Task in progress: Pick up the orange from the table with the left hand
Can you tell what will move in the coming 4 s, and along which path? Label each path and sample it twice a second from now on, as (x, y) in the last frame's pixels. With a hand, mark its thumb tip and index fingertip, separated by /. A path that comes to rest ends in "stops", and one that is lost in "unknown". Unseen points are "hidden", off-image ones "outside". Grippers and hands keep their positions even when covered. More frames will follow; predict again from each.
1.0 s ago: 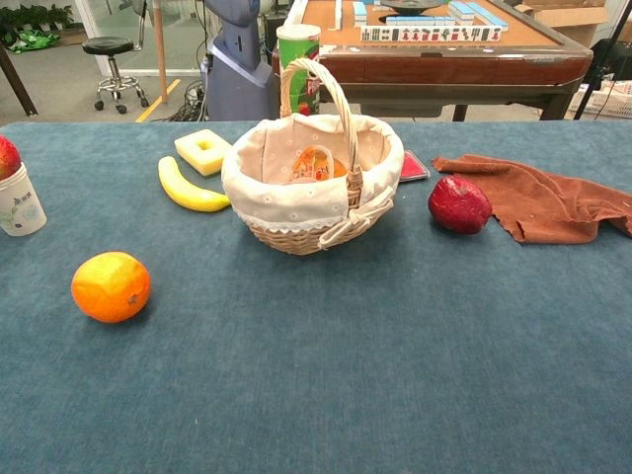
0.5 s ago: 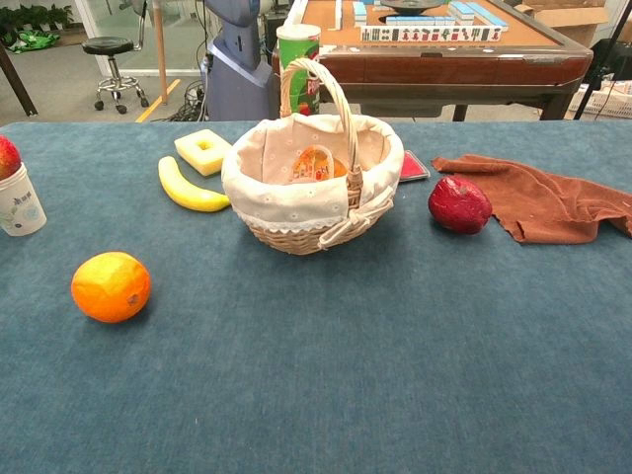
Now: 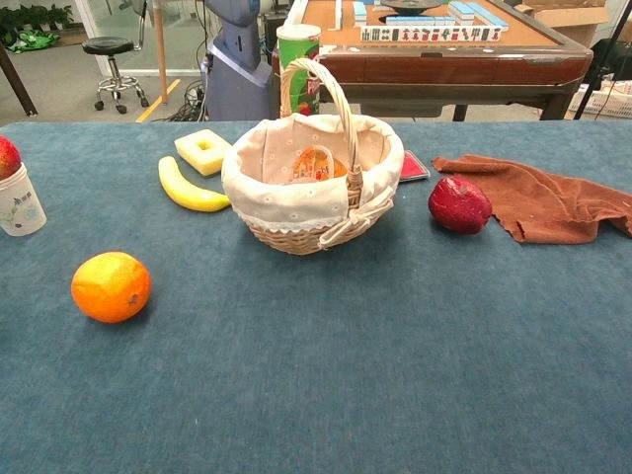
orange: (111, 286) (111, 286) (111, 286) (111, 285) (122, 240) (152, 148) (207, 130) (254, 148) (286, 165)
left five-fingered robot hand: outside (7, 306)/(98, 187) (83, 316)/(167, 225) (97, 319)/(166, 247) (116, 275)/(160, 216) (155, 184)/(184, 116) (209, 167)/(239, 98) (218, 169)/(256, 82) (200, 163)/(242, 48)

